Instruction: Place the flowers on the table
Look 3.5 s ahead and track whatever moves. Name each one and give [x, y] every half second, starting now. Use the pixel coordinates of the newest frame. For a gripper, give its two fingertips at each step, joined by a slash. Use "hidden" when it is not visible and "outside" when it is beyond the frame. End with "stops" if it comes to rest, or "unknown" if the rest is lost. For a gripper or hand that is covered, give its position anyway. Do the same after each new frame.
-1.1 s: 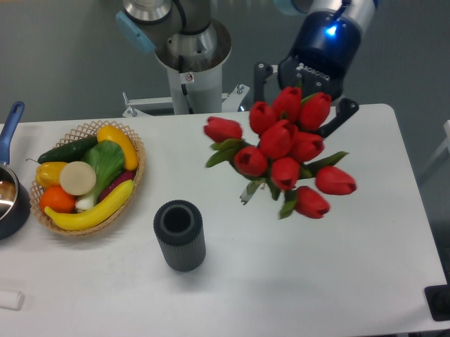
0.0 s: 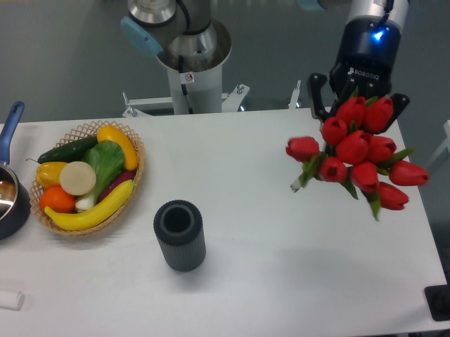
red tulip bouquet: [355, 153] [361, 175] [338, 195] [317, 216] [294, 241] [279, 254] [275, 257] [275, 257]
gripper: [352, 158]/[324, 151] [366, 171]/[340, 170] [345, 184]/[323, 183] [329, 201]/[309, 199] [306, 228]/[288, 224] [295, 241]/[276, 235] [326, 244]/[284, 233] [369, 211]/[327, 197]

